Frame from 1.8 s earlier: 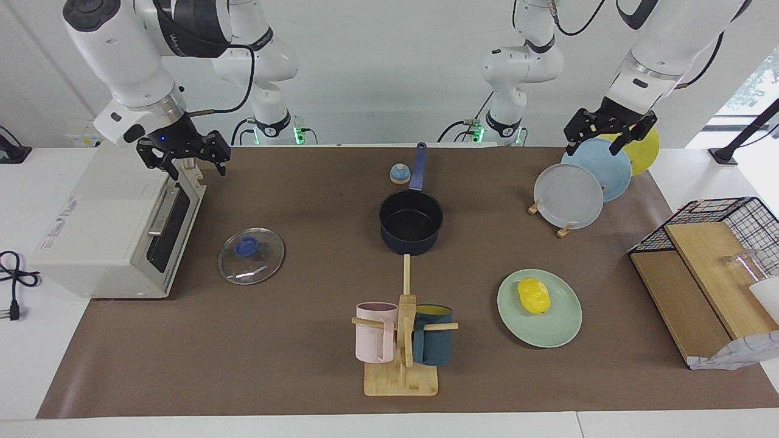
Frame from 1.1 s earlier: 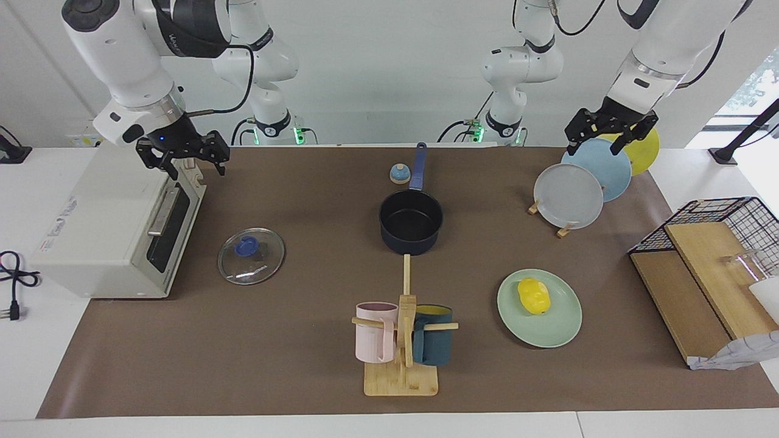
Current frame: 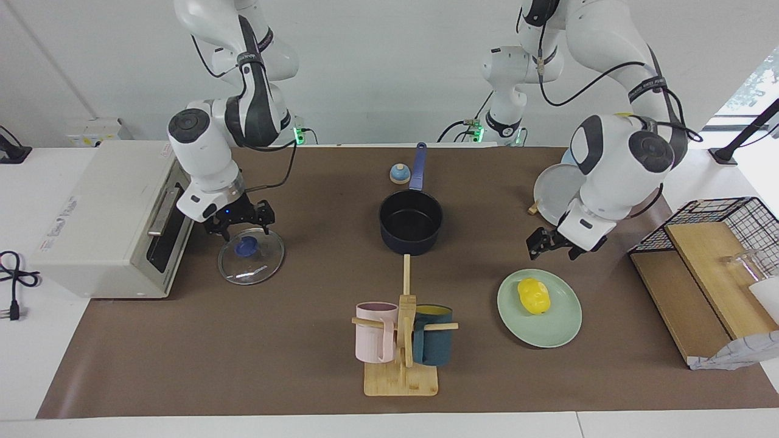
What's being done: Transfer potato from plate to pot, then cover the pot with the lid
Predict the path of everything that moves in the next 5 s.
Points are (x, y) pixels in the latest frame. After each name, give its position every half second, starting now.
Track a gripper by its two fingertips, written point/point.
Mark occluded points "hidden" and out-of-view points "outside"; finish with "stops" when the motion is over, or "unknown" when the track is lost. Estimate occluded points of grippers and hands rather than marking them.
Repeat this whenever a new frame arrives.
yellow potato: (533, 296) (533, 296) (534, 296) (535, 297) (540, 292) (487, 241) (430, 202) (414, 206) (410, 214) stops
glass lid with blue knob: (252, 255) (252, 255) (252, 255) (252, 255) (259, 252) (266, 251) (268, 252) (269, 252) (269, 252) (269, 252) (283, 247)
robot's left gripper: (534, 259)/(570, 258) (519, 287)/(554, 288) (523, 297)/(557, 296) (521, 302)/(554, 299) (527, 302)/(550, 299) (483, 223)/(507, 219) (406, 206)/(428, 204) (400, 211)/(421, 210) (397, 221)/(417, 220) (394, 224)/(416, 223) (424, 203)/(458, 199)
robot's right gripper: (229, 239)/(265, 233) (231, 253)/(266, 246) (231, 254)/(265, 247) (238, 254)/(261, 250) (243, 250)/(266, 245) (253, 250)/(277, 243) stops

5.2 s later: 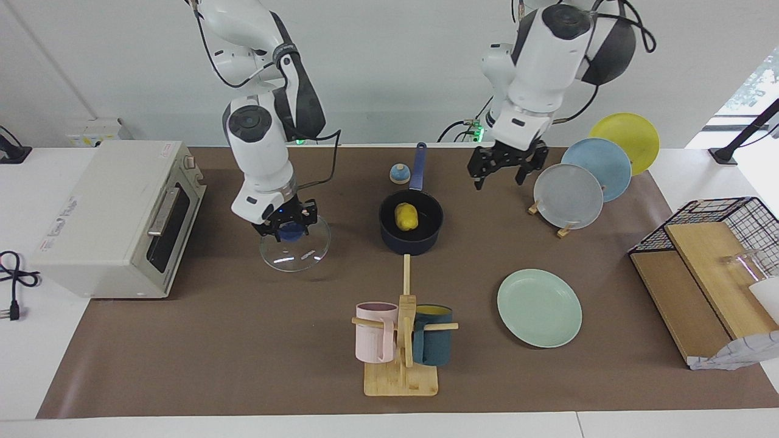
glass lid with blue knob: (295, 242) (375, 217) (413, 215) stops
robot's left gripper: (479, 188)/(516, 183) (567, 174)/(607, 172) (574, 167)/(614, 164) (580, 167)/(621, 164) stops
robot's right gripper: (277, 241)/(302, 235) (358, 213)/(384, 208) (400, 216)/(423, 212) (401, 213)/(424, 210) (399, 212)/(422, 210) (398, 212)/(421, 210) (399, 211)/(422, 210) (399, 211)/(422, 209) (396, 212)/(423, 210) (387, 213)/(422, 211) (286, 212)/(329, 212)

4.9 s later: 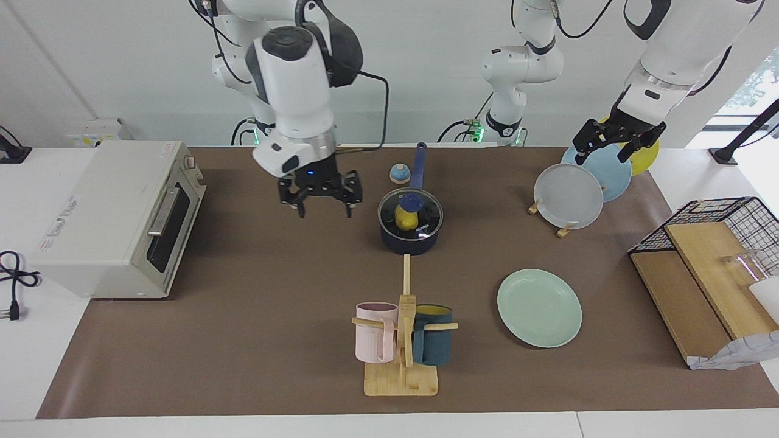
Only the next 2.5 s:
robot's right gripper: (302, 215)/(345, 215) (203, 177)/(248, 178) (192, 177)/(237, 178) (185, 174)/(229, 174) (172, 177)/(217, 178) (166, 177)/(211, 179)

